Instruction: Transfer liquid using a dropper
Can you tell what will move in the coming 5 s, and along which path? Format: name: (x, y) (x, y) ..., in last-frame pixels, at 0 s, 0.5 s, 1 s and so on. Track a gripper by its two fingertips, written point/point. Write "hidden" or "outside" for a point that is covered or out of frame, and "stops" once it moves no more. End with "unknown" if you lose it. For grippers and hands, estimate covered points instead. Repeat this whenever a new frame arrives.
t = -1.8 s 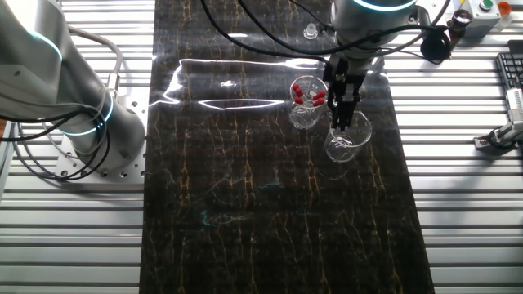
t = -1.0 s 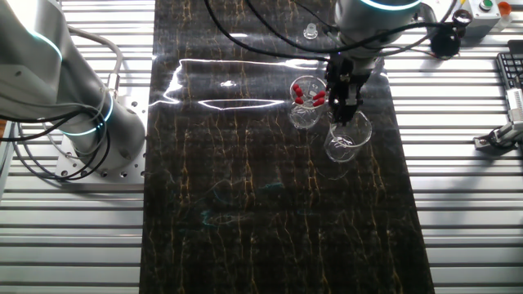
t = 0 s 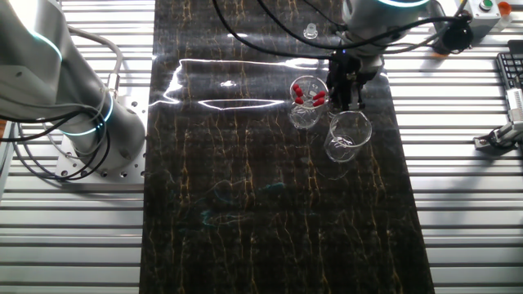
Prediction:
gripper: (333, 107)/(333, 107) (331, 92)/(331, 92) (333, 91)/(333, 91) (334, 91)/(334, 91) (333, 91)/(333, 91) (315, 84)/(315, 85) (295, 78)/(302, 90) (293, 78)/(301, 92) (295, 82)/(299, 89) (293, 79)/(301, 92) (295, 83)/(299, 91)

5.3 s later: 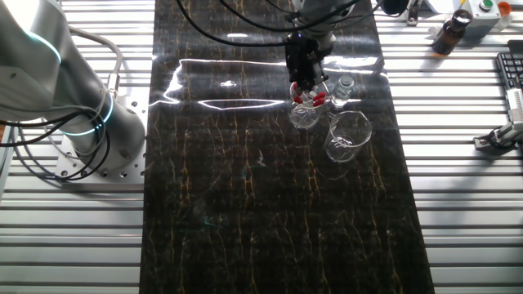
glass dropper with red bulb: (302, 100) (302, 100) (302, 100) (303, 99) (306, 94) (309, 82) (314, 71) (326, 61) (341, 60) (344, 64) (344, 68)
gripper: (295, 84)/(299, 91) (295, 84)/(299, 91) (295, 85)/(299, 92) (297, 88)/(297, 89) (303, 83)/(304, 83) (307, 68)/(307, 69) (306, 55)/(307, 55) (324, 45)/(324, 45) (339, 46)/(340, 46) (340, 51)/(340, 51) (340, 54)/(340, 55)

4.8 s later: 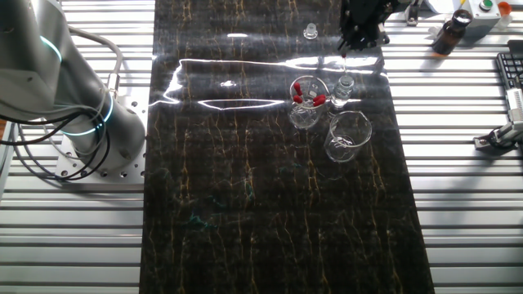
glass dropper with red bulb: (345, 67) (343, 70) (342, 76) (340, 80) stops
gripper: (341, 53)/(341, 53) (340, 57)/(341, 58) (338, 64)/(339, 64) (337, 69)/(337, 69) (336, 71)/(336, 71) (337, 71)/(337, 71) (339, 71)/(339, 71) (339, 71)/(339, 71) (336, 64)/(343, 78) (334, 66)/(342, 80) (336, 70)/(341, 79)

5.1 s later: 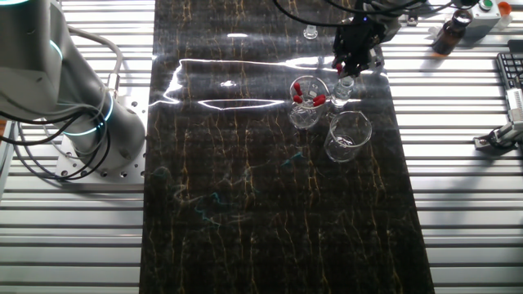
glass dropper with red bulb: (340, 83) (338, 82) (339, 81) (341, 80) (343, 76) (346, 72) (348, 66) (349, 63) (348, 69) (350, 77) (352, 86)
gripper: (336, 71)/(340, 78) (337, 74)/(339, 76) (339, 73)/(340, 75) (341, 71)/(342, 74) (343, 67)/(345, 69) (345, 62)/(346, 65) (346, 57)/(348, 60) (347, 51)/(349, 54) (346, 61)/(347, 64) (348, 80)/(350, 83) (349, 85)/(351, 89)

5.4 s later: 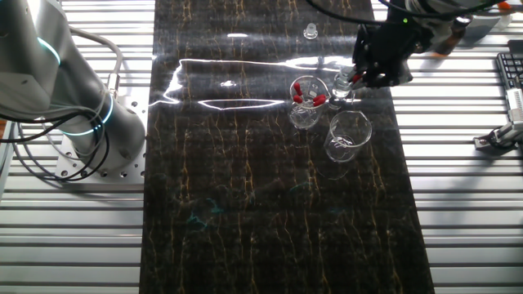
glass dropper with red bulb: (354, 92) (353, 92) (354, 92) (354, 96) (351, 109) (349, 122) (347, 128) (346, 132) stops
gripper: (352, 84)/(353, 87) (351, 84)/(353, 87) (352, 84)/(354, 87) (352, 92)/(354, 95) (353, 102)/(355, 105) (349, 113)/(351, 116) (345, 121)/(347, 124) (344, 126)/(346, 128) stops

